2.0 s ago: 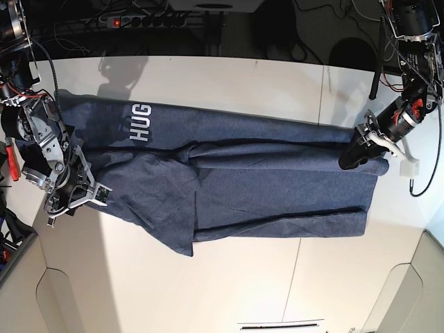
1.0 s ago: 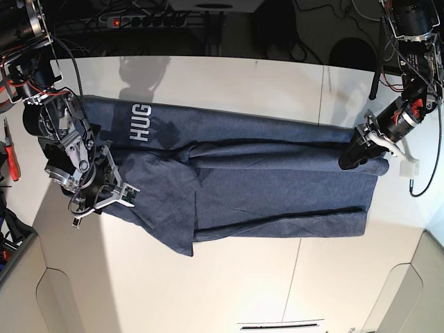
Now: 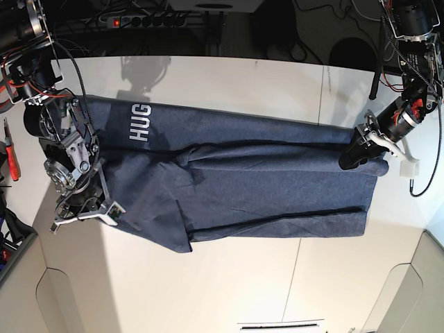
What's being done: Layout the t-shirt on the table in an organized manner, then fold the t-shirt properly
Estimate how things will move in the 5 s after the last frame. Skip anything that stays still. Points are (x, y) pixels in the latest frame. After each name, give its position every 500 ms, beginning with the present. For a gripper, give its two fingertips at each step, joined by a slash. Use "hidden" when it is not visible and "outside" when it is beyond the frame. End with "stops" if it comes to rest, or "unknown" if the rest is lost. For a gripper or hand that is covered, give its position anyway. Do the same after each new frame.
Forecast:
navy blue t-shirt: (212, 172) (210, 173) (201, 179) (198, 181) (198, 181) (198, 181) (201, 181) (201, 181) (206, 188) (211, 195) (219, 195)
robot's left gripper: (349, 157)/(339, 160) (349, 157)/(339, 160) (360, 167)/(348, 169) (370, 207)/(354, 201) (365, 205)/(357, 190) (359, 215)/(352, 199) (352, 223)/(345, 208) (346, 220)/(345, 218) (363, 244)/(362, 243) (374, 243)/(373, 242) (378, 238)/(377, 238)
robot's right gripper: (86, 218)/(85, 218) (80, 245)/(80, 245) (74, 258)/(73, 258) (98, 260)/(97, 260) (97, 259)/(96, 260) (97, 259)/(96, 260) (97, 259)/(96, 260) (93, 257)/(92, 257) (72, 259)/(71, 260) (54, 256)/(53, 256) (49, 253)/(48, 253)

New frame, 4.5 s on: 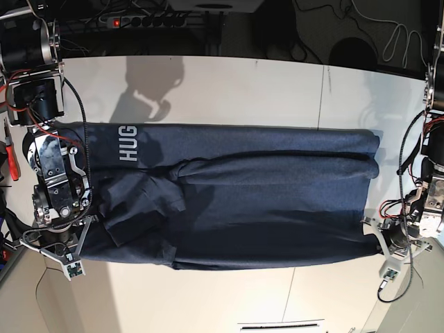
navy blue t-shirt: (212, 196) (219, 195) (227, 194) (229, 194) (229, 194) (231, 190) (232, 185) (229, 184) stops
robot's left gripper: (376, 243)/(375, 242) (378, 238)/(376, 237) (370, 237)/(369, 237) (355, 237)/(353, 237) (352, 237)/(351, 237) (352, 237)/(351, 237) (352, 237)/(351, 237) (352, 237)/(351, 236) (352, 237)/(350, 236) (349, 237)/(347, 237) (348, 237)/(347, 237)
robot's right gripper: (53, 255)/(52, 255) (49, 252)/(49, 253) (82, 248)/(64, 256) (89, 247)/(72, 249) (90, 215)/(73, 218) (89, 204)/(75, 207) (87, 184)/(73, 188) (89, 210)/(74, 213) (94, 247)/(74, 246) (96, 217)/(78, 213) (97, 216)/(81, 213)

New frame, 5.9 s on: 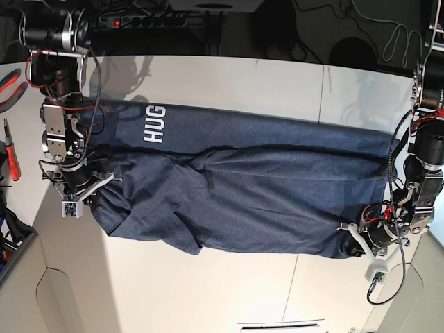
navy blue t-shirt: (229, 181) (232, 183) (230, 182) (226, 180) (220, 163) (215, 155) (216, 149) (219, 142) stops
robot's left gripper: (349, 245)/(347, 244) (357, 263)/(355, 263) (360, 258)/(359, 258) (374, 261)/(373, 262) (385, 233)/(384, 233) (384, 226)/(383, 227) (388, 210)/(387, 211) (386, 201)/(385, 202) (384, 197)/(384, 197) (386, 198)/(382, 200) (382, 199)/(379, 203)
robot's right gripper: (92, 205)/(91, 205) (84, 220)/(83, 220) (81, 210)/(80, 210) (62, 197)/(62, 196) (59, 184)/(58, 184) (54, 170)/(53, 170) (42, 141)/(41, 141) (62, 122)/(61, 122) (66, 108)/(65, 108) (72, 102)/(60, 102) (63, 122)/(49, 124)

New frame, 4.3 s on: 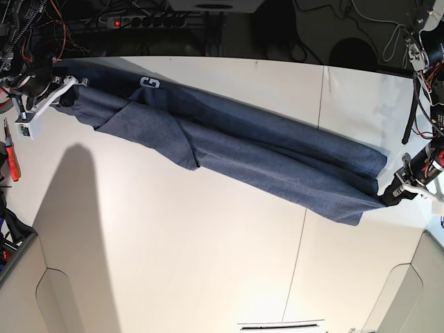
navy blue t-shirt: (219, 140) (219, 140) (219, 140) (219, 140) (219, 140) (220, 145) (219, 154) (216, 158) (218, 153) stops
robot's left gripper: (384, 197)/(383, 198) (383, 201)/(380, 204) (392, 197)/(385, 203) (414, 218)/(410, 224) (326, 206)/(326, 206) (333, 178)/(332, 178) (334, 177)/(334, 177) (334, 175)/(334, 175) (334, 175)/(333, 175) (380, 192)/(373, 200) (376, 186)/(365, 192)
robot's right gripper: (68, 102)/(64, 102) (70, 106)/(58, 107) (61, 125)/(47, 127) (57, 141)/(48, 142) (87, 128)/(87, 128) (104, 92)/(103, 91) (80, 154)/(80, 154) (90, 165)/(90, 164) (66, 137)/(66, 137) stops

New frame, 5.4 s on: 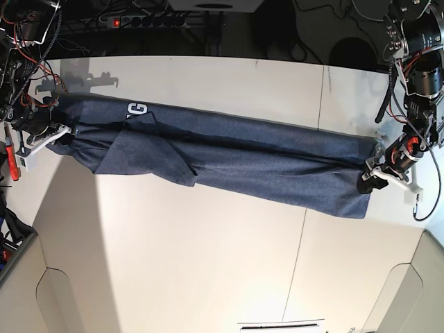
navy blue t-shirt: (216, 153) (210, 153) (185, 151) (165, 149) (160, 147) (164, 146) (161, 146) (157, 144) (160, 144) (167, 145) (169, 145)
robot's left gripper: (366, 177)/(354, 181) (353, 193)/(352, 194) (277, 194)/(276, 195) (195, 177)/(194, 177) (198, 176)/(192, 178) (198, 168)/(197, 168) (184, 158)/(184, 158) (153, 147)/(153, 147) (174, 169)/(173, 169) (242, 167)/(242, 167) (246, 167)/(246, 167)
robot's right gripper: (67, 139)/(66, 139) (67, 139)/(66, 139) (67, 139)/(66, 139) (66, 139)/(66, 139) (66, 139)/(66, 139) (66, 139)/(66, 139) (66, 139)/(66, 139) (66, 139)/(66, 139) (66, 139)/(66, 139) (68, 140)/(68, 140) (60, 180)/(60, 180)

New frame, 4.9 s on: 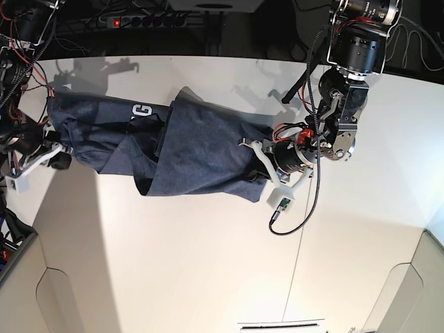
navy blue t-shirt: (169, 145) (166, 145) (163, 145) (160, 145) (164, 144) (165, 144) (165, 144) (165, 144) (165, 144) (167, 145) (171, 146)
robot's right gripper: (64, 165)/(64, 165) (134, 214)/(134, 214) (204, 178)/(203, 178) (139, 170)/(139, 170) (75, 201)/(75, 201) (28, 195)/(10, 190) (51, 152)/(38, 146) (58, 129)/(47, 122) (64, 132)/(55, 124) (70, 140)/(61, 132) (79, 142)/(79, 141)

